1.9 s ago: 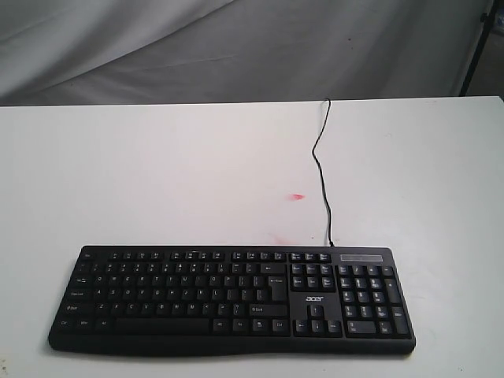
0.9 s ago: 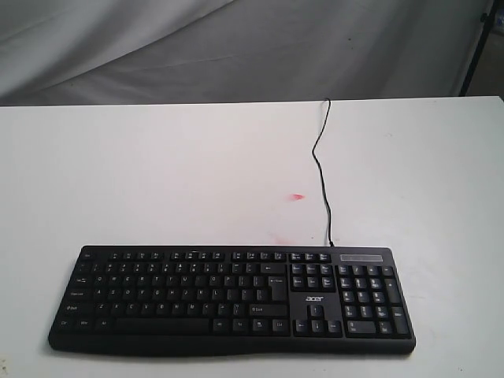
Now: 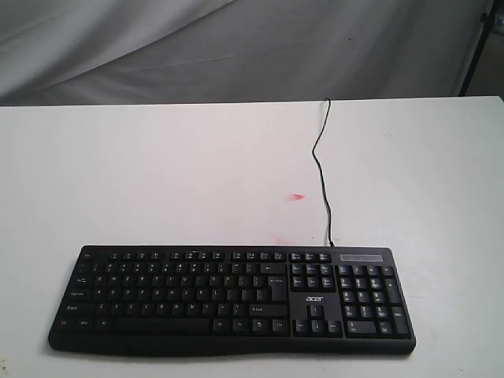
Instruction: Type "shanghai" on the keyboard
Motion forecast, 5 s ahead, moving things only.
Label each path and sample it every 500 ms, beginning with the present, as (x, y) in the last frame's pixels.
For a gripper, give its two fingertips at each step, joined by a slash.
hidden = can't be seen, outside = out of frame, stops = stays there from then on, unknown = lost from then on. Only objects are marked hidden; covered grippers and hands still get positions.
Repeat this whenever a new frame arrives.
black robot gripper: outside (293, 25)/(296, 30) (225, 131)/(228, 135) (133, 227)/(137, 230) (100, 277)/(103, 279) (92, 281)/(95, 283) (87, 273)/(90, 275) (93, 279)/(96, 281) (100, 283)/(103, 285) (103, 284)/(106, 286) (106, 288)/(109, 290)

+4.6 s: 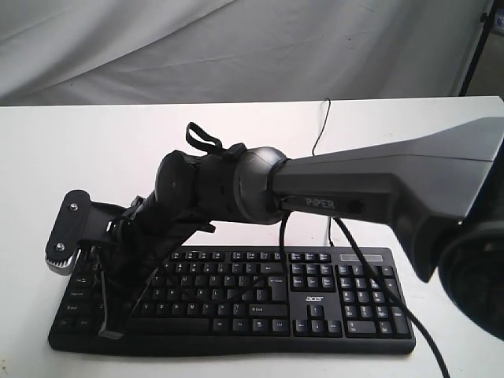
black robot gripper: (103, 284)/(106, 287) (107, 290)/(110, 291) (110, 292)/(113, 294) (112, 283)/(115, 285) (113, 274)/(117, 276) (119, 267)/(122, 269) (138, 265)/(141, 268) (159, 265)/(162, 268) (161, 267)/(164, 269) (161, 275)/(165, 277) (163, 281)/(167, 283)

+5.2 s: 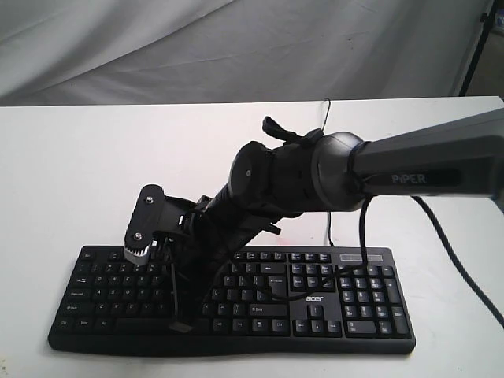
black robot gripper: (165, 287)/(169, 289) (167, 292)/(170, 295) (168, 294)/(171, 296) (159, 290)/(162, 292) (149, 286)/(153, 288) (140, 282)/(143, 284) (110, 282)/(114, 284) (88, 283)/(91, 286) (94, 290)/(97, 292) (95, 290)/(98, 292) (91, 273)/(94, 275)

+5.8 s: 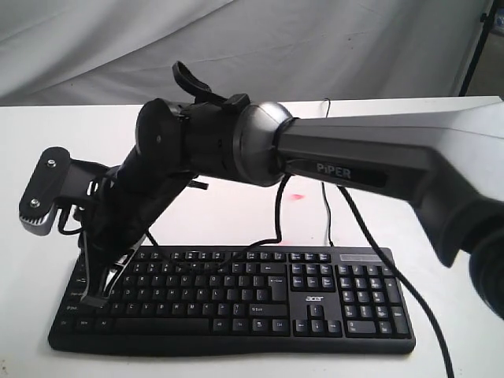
black robot gripper: (83, 246)/(87, 248) (124, 266)/(127, 268) (157, 283)/(160, 285) (158, 289)/(161, 291) (162, 294)/(165, 297) (163, 297)/(166, 299) (165, 300)/(168, 302) (167, 304)/(170, 306) (169, 307)/(172, 309) (159, 291)/(162, 293) (151, 284)/(154, 286)

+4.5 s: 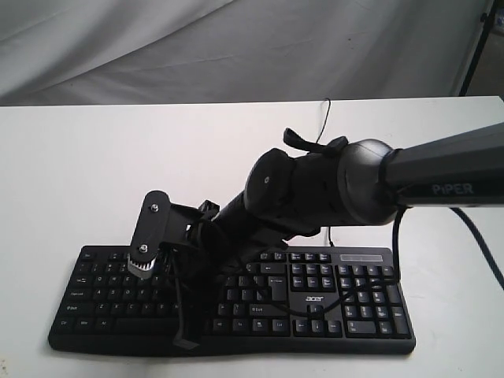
black robot gripper: (159, 291)/(162, 293) (151, 284)/(154, 286) (141, 278)/(144, 281) (146, 285)/(149, 287) (149, 289)/(152, 291) (153, 294)/(156, 296) (149, 288)/(152, 290) (135, 266)/(139, 268) (143, 266)/(146, 269) (150, 268)/(153, 271) (156, 276)/(159, 278)

